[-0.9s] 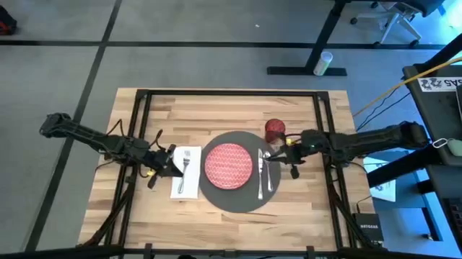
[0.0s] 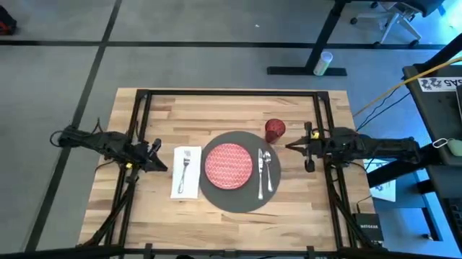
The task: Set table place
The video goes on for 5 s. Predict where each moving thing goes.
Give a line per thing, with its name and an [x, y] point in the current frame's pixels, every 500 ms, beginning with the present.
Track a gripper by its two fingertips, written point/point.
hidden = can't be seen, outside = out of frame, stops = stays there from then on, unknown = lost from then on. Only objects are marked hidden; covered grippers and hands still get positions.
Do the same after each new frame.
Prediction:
left gripper: [167, 170]/[167, 168] [171, 172]/[171, 170] [175, 159]/[175, 158] [178, 145]/[178, 142] [177, 141]/[177, 139] [177, 137]/[177, 135] [176, 133]/[176, 131] [174, 129]/[173, 127] stops
right gripper: [285, 145]/[285, 147] [286, 147]/[286, 149] [287, 139]/[287, 140] [289, 127]/[289, 128] [290, 129]/[289, 130] [291, 131]/[290, 132] stops

